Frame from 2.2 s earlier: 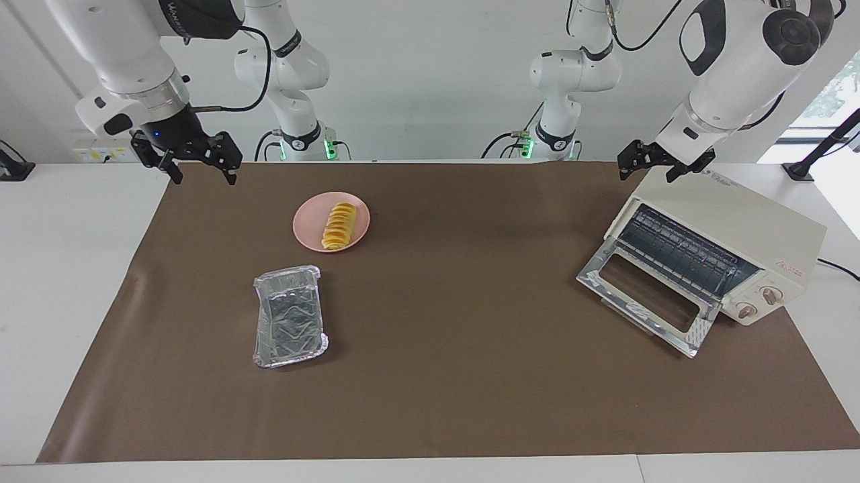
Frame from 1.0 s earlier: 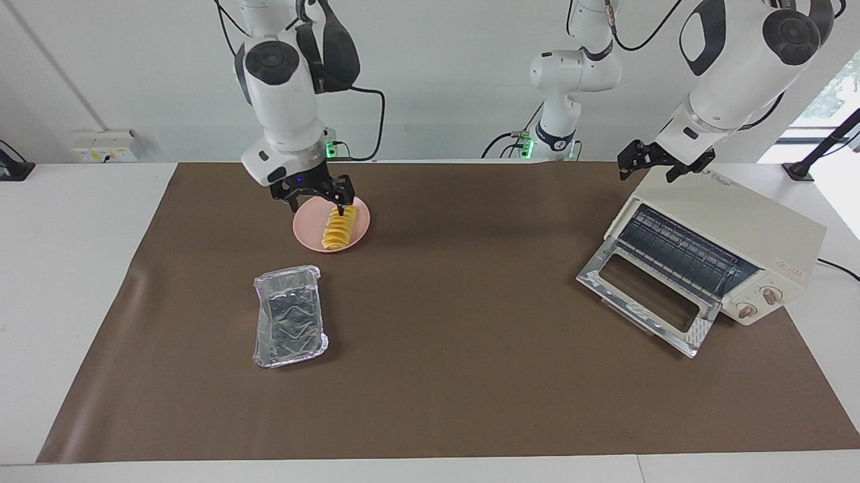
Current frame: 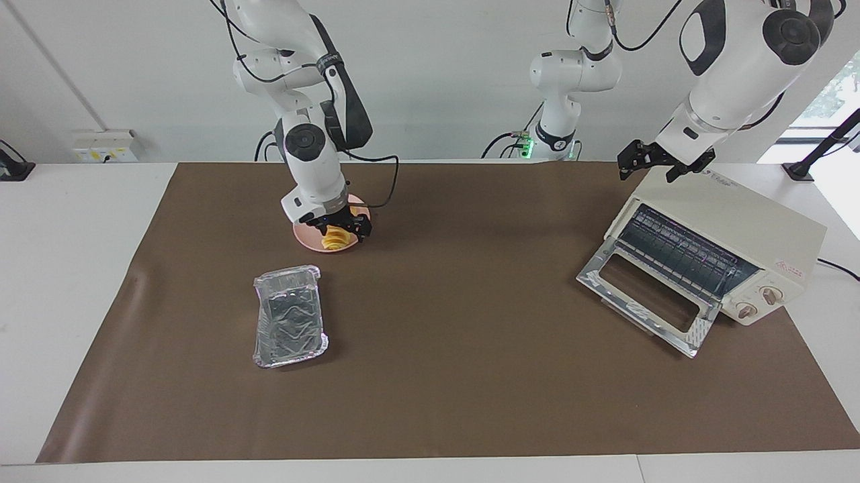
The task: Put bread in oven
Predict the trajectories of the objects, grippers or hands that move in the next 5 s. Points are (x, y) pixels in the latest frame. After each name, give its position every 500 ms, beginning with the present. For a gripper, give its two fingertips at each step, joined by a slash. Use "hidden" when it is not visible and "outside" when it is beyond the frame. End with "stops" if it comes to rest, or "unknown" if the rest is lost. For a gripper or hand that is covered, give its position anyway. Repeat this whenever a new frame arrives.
yellow ridged bread: (340, 225) (341, 225) (344, 226) (324, 245) (299, 281) (301, 300) (296, 312) (293, 314) (304, 317) stops
robot's right gripper: (325, 231)/(358, 238) (328, 230)/(353, 234) (342, 232)/(347, 232) (311, 246)/(315, 245) (294, 282)/(298, 281) (305, 308)/(309, 307) (288, 314)/(292, 313) (286, 315)/(300, 311) (260, 317)/(300, 305) (245, 320)/(279, 312) (259, 319)/(272, 316)

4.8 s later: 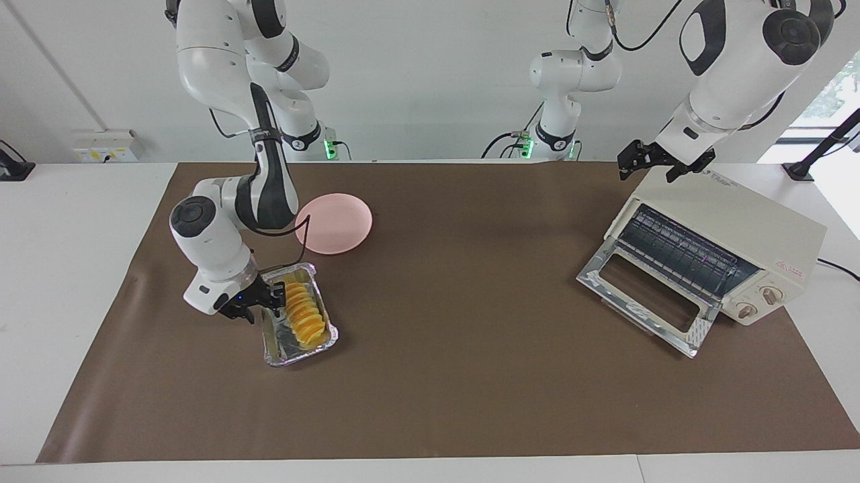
yellow ridged bread: (305, 315) (305, 315) (329, 310) (438, 276) (457, 276) (462, 291) (454, 289) stops
aluminium foil tray: (296, 315) (297, 315) (324, 310) (435, 275) (453, 276) (458, 288) (450, 287) stops
robot's right gripper: (252, 320)/(276, 314) (266, 318)/(266, 318) (307, 305)/(308, 304) (404, 271)/(404, 271) (430, 272)/(430, 272) (431, 281)/(433, 281) (365, 280)/(393, 280) (242, 228)/(291, 226) (184, 170)/(235, 172) (191, 182)/(240, 184) (192, 183)/(240, 185)

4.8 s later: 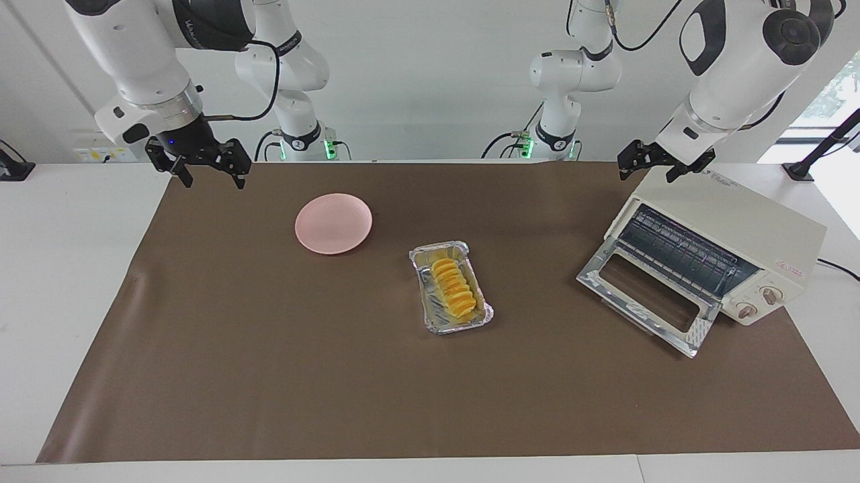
robot's left gripper: (627, 177)/(670, 178) (627, 177)/(670, 178) (626, 178)/(669, 179) (625, 180)/(669, 182) (577, 193)/(622, 198) (473, 247)/(516, 246) (418, 273)/(457, 267) (401, 283)/(438, 278) (403, 286)/(433, 282) (407, 287)/(426, 283) (412, 282)/(415, 281)

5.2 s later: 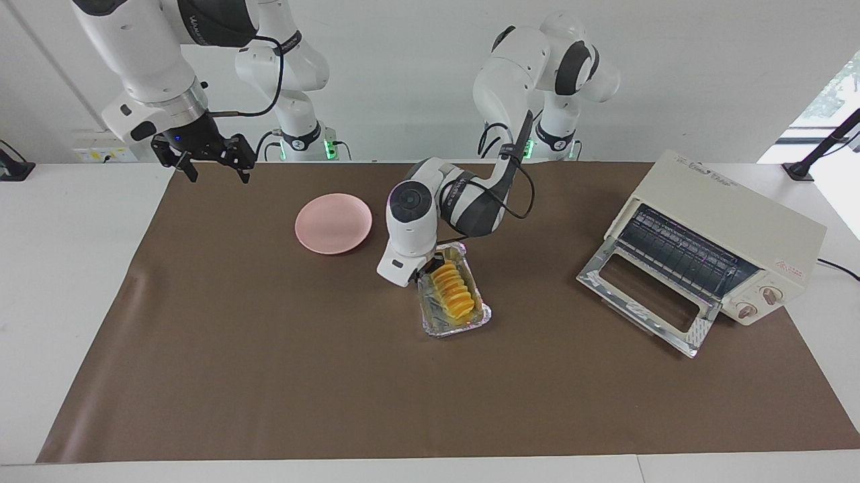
yellow ridged bread: (451, 291) (487, 284) (561, 282) (641, 292) (662, 281) (675, 267) (680, 259) (686, 249) stops
aluminium foil tray: (449, 290) (487, 283) (558, 283) (641, 293) (662, 281) (677, 271) (684, 263) (688, 253) stops
robot's left gripper: (417, 281)/(418, 280) (457, 274)/(458, 274) (527, 283)/(528, 282) (605, 297)/(606, 296) (625, 287)/(626, 286) (642, 275)/(643, 275) (654, 267)/(654, 267) (664, 259)/(664, 258) (662, 260)/(663, 259) (659, 265)/(670, 251) (662, 277)/(688, 250)

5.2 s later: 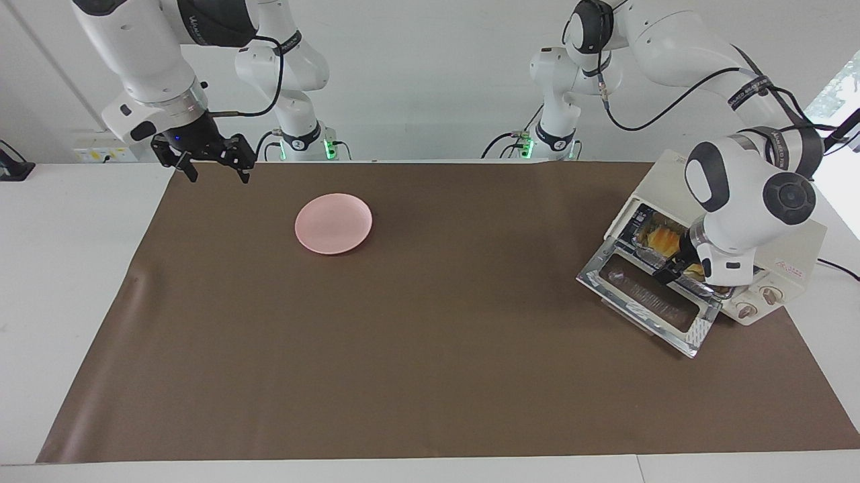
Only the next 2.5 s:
robot's left gripper: (662, 277)/(692, 253) (665, 235)/(707, 226) (647, 185)/(692, 187) (641, 169)/(686, 173) (628, 173)/(673, 180) (625, 176)/(669, 182)

